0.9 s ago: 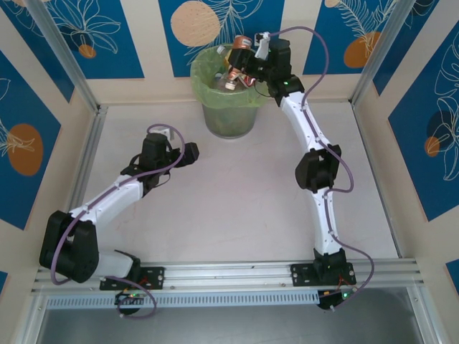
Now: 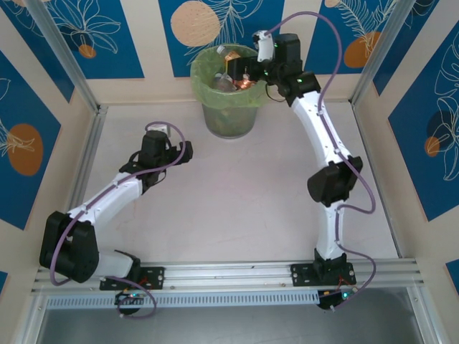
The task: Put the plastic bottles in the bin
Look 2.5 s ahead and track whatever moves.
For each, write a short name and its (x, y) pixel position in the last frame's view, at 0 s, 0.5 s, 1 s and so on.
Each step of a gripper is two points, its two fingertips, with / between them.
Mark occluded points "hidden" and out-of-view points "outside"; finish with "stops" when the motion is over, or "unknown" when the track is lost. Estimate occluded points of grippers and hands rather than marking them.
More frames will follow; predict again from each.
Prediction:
robot's left gripper: (161, 150)/(186, 146) (129, 153)/(155, 148) (118, 168)/(142, 163) (137, 168)/(161, 169) (130, 165)/(155, 164) (130, 165)/(155, 164)
robot's right gripper: (229, 65)/(251, 61) (277, 112)/(301, 115) (301, 149)/(324, 156) (288, 157)/(311, 158) (285, 169)/(308, 166) (289, 159)/(310, 156)

